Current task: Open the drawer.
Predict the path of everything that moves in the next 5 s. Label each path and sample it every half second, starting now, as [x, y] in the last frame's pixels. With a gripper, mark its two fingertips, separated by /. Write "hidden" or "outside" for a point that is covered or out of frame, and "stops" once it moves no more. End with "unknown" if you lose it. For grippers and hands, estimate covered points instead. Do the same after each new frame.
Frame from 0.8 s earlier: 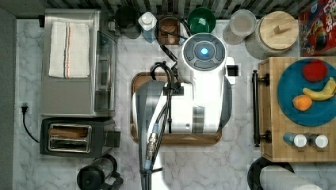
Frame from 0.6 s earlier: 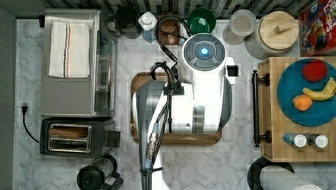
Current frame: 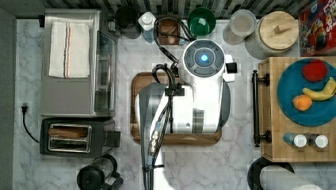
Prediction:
gripper: [204, 89]/[182, 74] [219, 85]/[194, 80] [239, 92]/[213, 91] [262, 92]/[236, 92] [279, 93]/[253, 91] [270, 89]/[245, 89] [266, 95]/[242, 96] [264, 110]/[241, 109] [260, 113]/[238, 112] [260, 109]/[238, 107] [254, 106]/[232, 104]

